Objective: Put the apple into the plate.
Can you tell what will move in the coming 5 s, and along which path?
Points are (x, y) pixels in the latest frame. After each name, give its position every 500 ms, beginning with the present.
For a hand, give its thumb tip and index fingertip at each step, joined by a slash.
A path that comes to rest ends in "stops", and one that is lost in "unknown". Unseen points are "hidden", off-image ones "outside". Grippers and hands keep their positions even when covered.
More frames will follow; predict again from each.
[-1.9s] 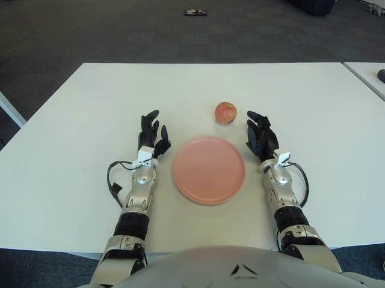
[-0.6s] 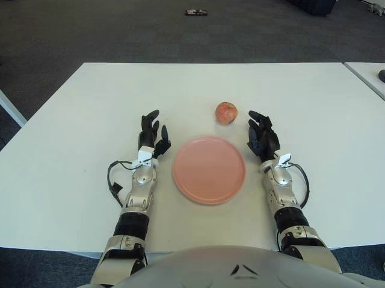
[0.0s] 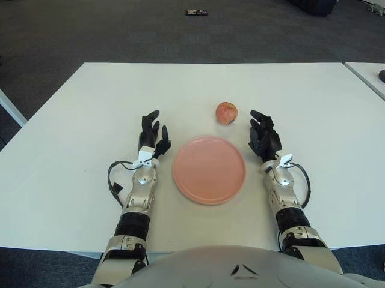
right robot hand: (251, 127)/(251, 110) (255, 124)/(256, 107) (259, 90)/(266, 69) (244, 52)/(255, 16) (233, 44)/(245, 6) (222, 53)/(234, 15) (213, 70)/(226, 37) (220, 90)/(234, 66) (221, 92)/(234, 70) (221, 96)/(233, 74) (220, 102)/(231, 79)

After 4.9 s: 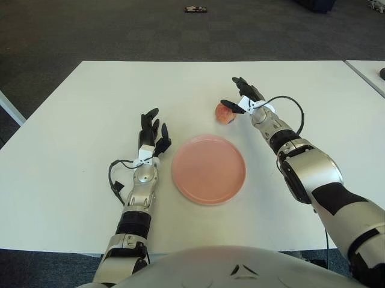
right robot hand: (221, 101)/(232, 78) (218, 106)/(228, 83) (215, 112)/(224, 86) (214, 118)/(220, 91) (214, 121)/(219, 94) (214, 122)/(219, 95) (215, 123)/(220, 95) (215, 123)/(221, 95) (220, 122)/(226, 95) (224, 123)/(232, 97) (225, 124)/(232, 98)

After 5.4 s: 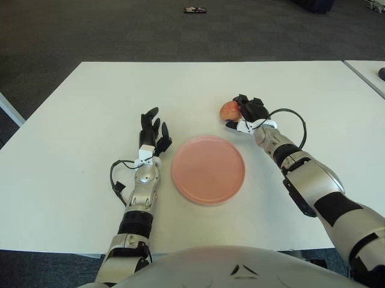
red apple: (230, 112) (231, 114) (233, 115) (234, 115) (235, 115) (236, 113) (237, 113) (238, 113) (236, 107) (231, 105) (230, 106)
right robot hand: (226, 124)/(233, 99) (227, 126)/(234, 101) (229, 128)/(236, 103) (230, 128)/(238, 103) (230, 127)/(239, 103) (232, 125)/(242, 103) (232, 121)/(242, 101) (232, 117)/(242, 99) (231, 103)/(240, 87) (231, 98)/(240, 82) (231, 94)/(240, 78)

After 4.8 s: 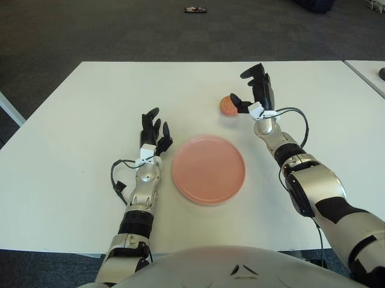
right robot hand: (231, 94)/(240, 77) (230, 95)/(239, 79) (228, 99)/(237, 84) (223, 103)/(235, 76) (221, 104)/(237, 71) (220, 105)/(236, 73) (218, 106)/(234, 76) (215, 110)/(230, 80) (212, 115)/(223, 86) (213, 117)/(223, 88) (216, 119)/(225, 89)

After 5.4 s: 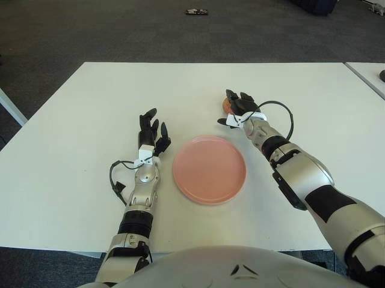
red apple: (233, 106) (237, 107) (240, 107) (241, 108) (245, 112) (247, 113) (249, 114) (251, 115) (253, 115) stops
right robot hand: (218, 121)/(227, 90) (222, 122)/(230, 92) (225, 124)/(232, 94) (226, 125)/(232, 96) (230, 125)/(236, 101) (232, 124)/(238, 103) (235, 123)/(241, 104) (237, 123)/(243, 104) (239, 123)/(246, 104) stops

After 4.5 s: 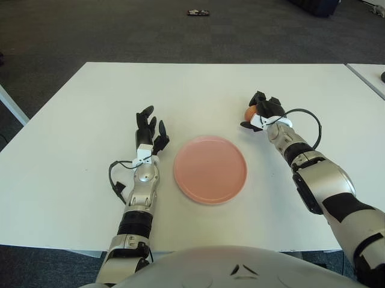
right robot hand: (241, 124)/(249, 104) (241, 125)/(249, 105) (241, 126)/(249, 105) (241, 127)/(249, 106) (245, 128)/(250, 106) (249, 129)/(252, 106) (250, 129)/(253, 106) (250, 129)/(253, 106) (250, 128)/(254, 106) (250, 127)/(255, 106) (247, 125)/(253, 104)

